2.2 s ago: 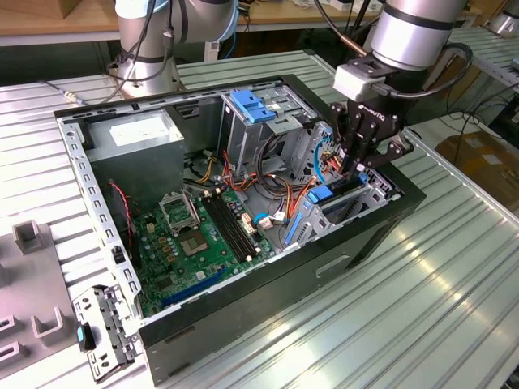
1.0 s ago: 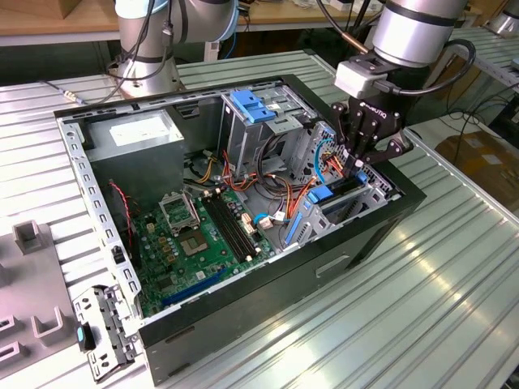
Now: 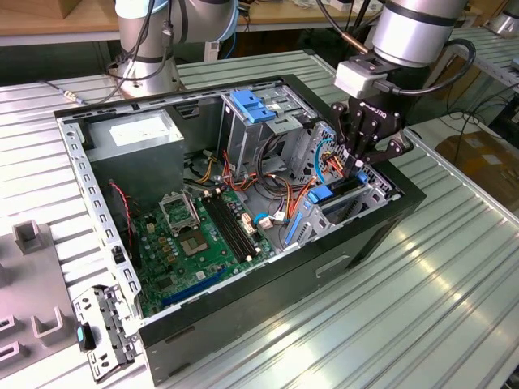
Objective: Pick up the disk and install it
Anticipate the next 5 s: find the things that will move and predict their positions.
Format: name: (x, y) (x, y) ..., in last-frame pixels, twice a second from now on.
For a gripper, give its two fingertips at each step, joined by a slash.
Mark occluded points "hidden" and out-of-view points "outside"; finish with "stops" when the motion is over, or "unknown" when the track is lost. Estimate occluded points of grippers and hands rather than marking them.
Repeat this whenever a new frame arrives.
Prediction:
gripper: (349, 172)/(349, 172) (348, 172)/(348, 172) (346, 173)/(347, 173) (348, 170)/(348, 170) (349, 168)/(349, 168) (347, 168)/(348, 168) (346, 169)/(346, 169) (345, 169)/(345, 169) (347, 166)/(347, 166) (348, 162)/(349, 162) (349, 159)/(349, 159)

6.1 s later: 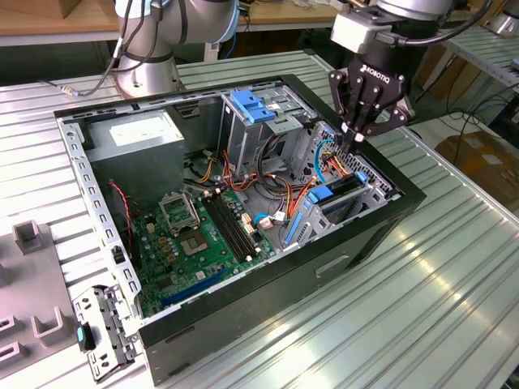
gripper: (349, 149)/(349, 149) (348, 144)/(348, 144) (343, 137)/(343, 137) (341, 134)/(341, 134) (338, 131)/(338, 131) (334, 132)/(335, 132) (333, 131)/(334, 131) (335, 132)/(343, 135) (333, 130)/(344, 135) (331, 132)/(341, 137) (330, 136)/(340, 141)

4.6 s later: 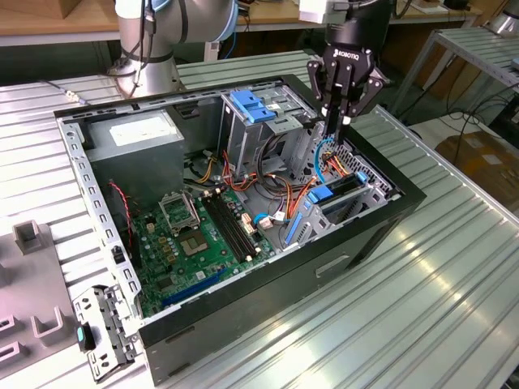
gripper: (330, 133)/(341, 138) (330, 137)/(340, 142) (333, 140)/(337, 142) (333, 141)/(336, 143) (333, 145)/(336, 146) (331, 147)/(334, 149) (329, 149)/(332, 151) (325, 151)/(328, 153) (325, 155)/(328, 157) (331, 162)/(334, 164) (334, 166)/(337, 169)

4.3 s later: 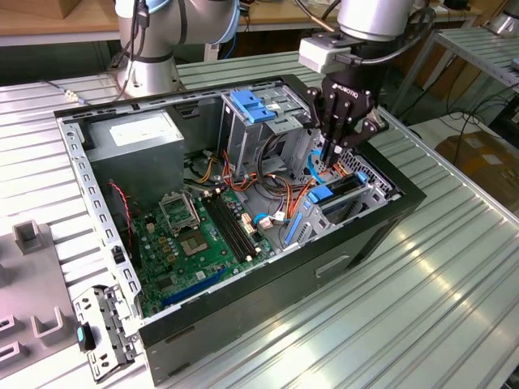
gripper: (328, 159)/(331, 161) (333, 165)/(336, 167) (336, 169)/(339, 171) (336, 171)/(339, 173) (336, 170)/(339, 173) (336, 170)/(339, 173) (337, 170)/(339, 173) (338, 172)/(341, 175) (339, 175)/(342, 177) stops

